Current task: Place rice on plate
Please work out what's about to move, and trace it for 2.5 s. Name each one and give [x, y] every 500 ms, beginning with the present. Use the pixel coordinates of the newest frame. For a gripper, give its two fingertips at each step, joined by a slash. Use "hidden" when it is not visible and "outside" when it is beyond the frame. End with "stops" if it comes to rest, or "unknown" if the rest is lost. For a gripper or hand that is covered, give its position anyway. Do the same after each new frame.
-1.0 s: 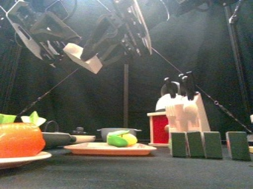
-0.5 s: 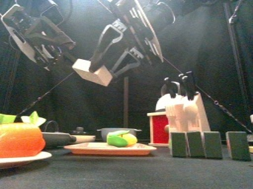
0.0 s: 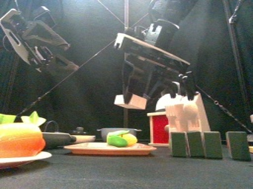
white rice block: [130, 102] [134, 119] [137, 130] [140, 140] [136, 139] [136, 138]
right gripper: [127, 103]/[145, 102] [127, 124]/[148, 122] [128, 134]/[149, 132] [129, 144]/[151, 143] [124, 144]/[147, 142] [123, 143]/[147, 142]

